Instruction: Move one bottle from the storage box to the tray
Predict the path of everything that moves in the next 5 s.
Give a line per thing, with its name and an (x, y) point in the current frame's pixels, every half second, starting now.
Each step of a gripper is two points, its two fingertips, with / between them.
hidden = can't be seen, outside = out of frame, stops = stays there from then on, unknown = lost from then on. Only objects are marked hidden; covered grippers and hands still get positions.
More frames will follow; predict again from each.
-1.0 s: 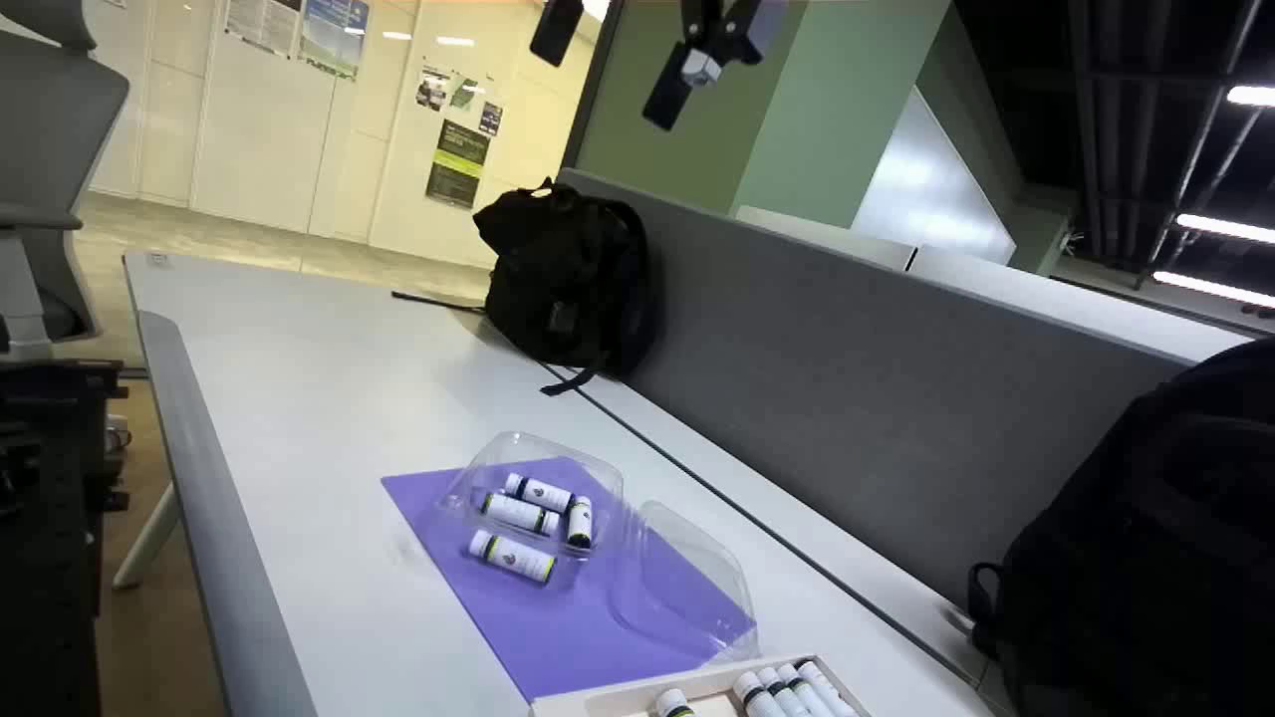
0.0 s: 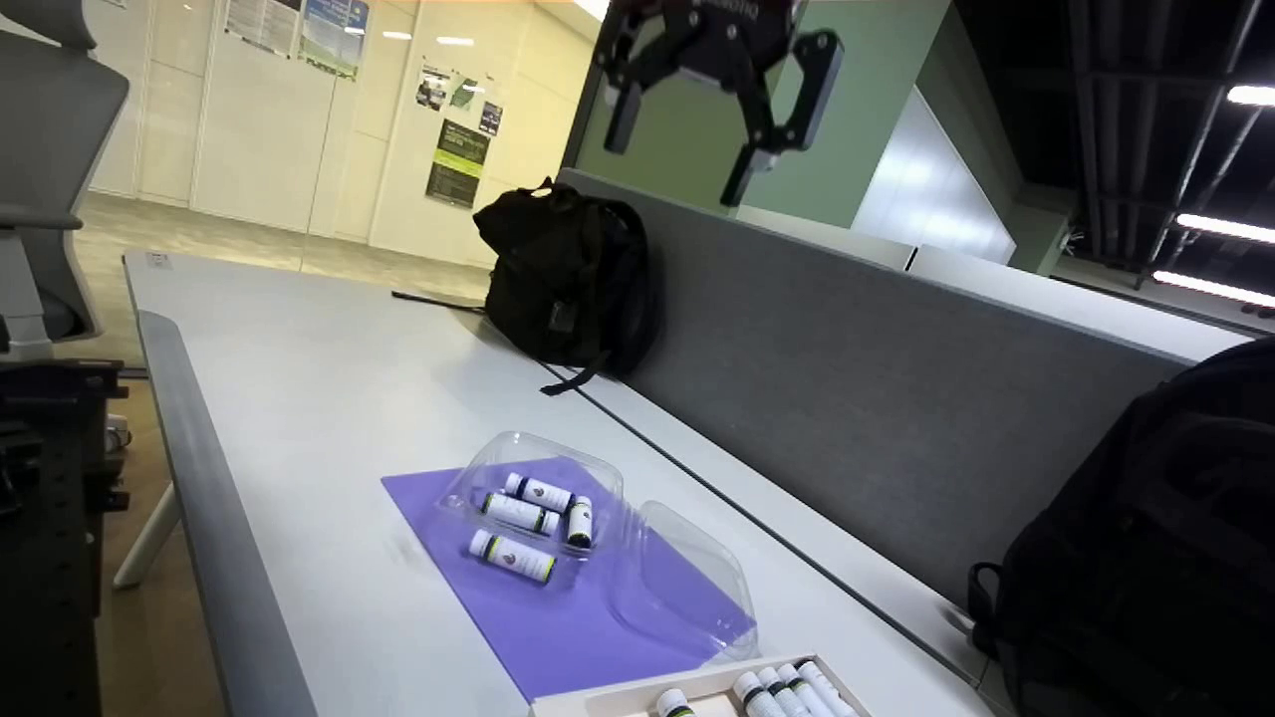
black two-finger gripper: (616, 153)/(725, 205) (584, 279)/(677, 317) (571, 297)/(659, 336) (552, 316)/(633, 355) (560, 369)/(626, 395) (577, 408)/(638, 422) (570, 426)/(624, 432) (531, 475)/(577, 463) (513, 502)/(550, 484) (512, 512)/(537, 496) (510, 521)/(525, 509)

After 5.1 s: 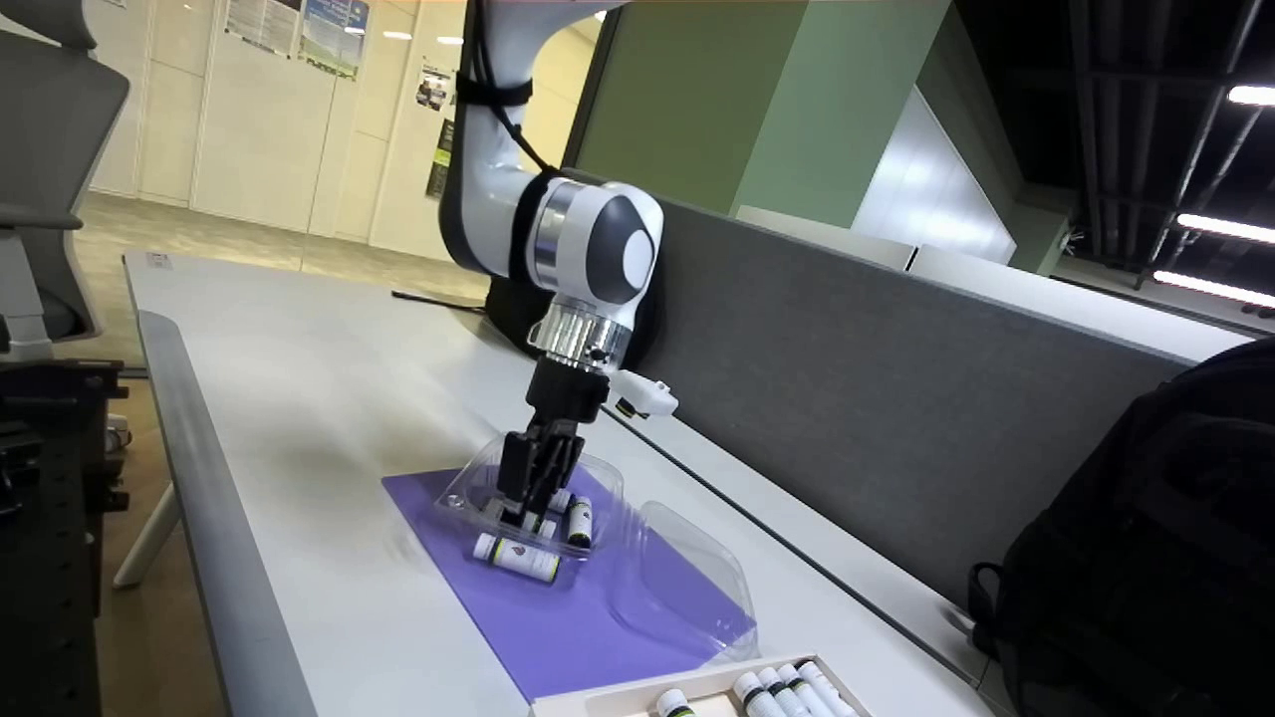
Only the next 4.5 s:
small white bottle: (516, 516) (572, 485) (628, 454) (736, 547) (763, 589) (758, 625) (752, 679) (748, 708) (743, 710) (729, 715)
black two-finger gripper: (510, 524)/(522, 512) (565, 495)/(578, 485) (620, 466)/(634, 458) (725, 564)/(753, 556) (749, 607)/(781, 599) (745, 641)/(777, 635) (741, 691)/(773, 689) (738, 715)/(770, 715) (733, 715)/(766, 715) (721, 715)/(757, 715)

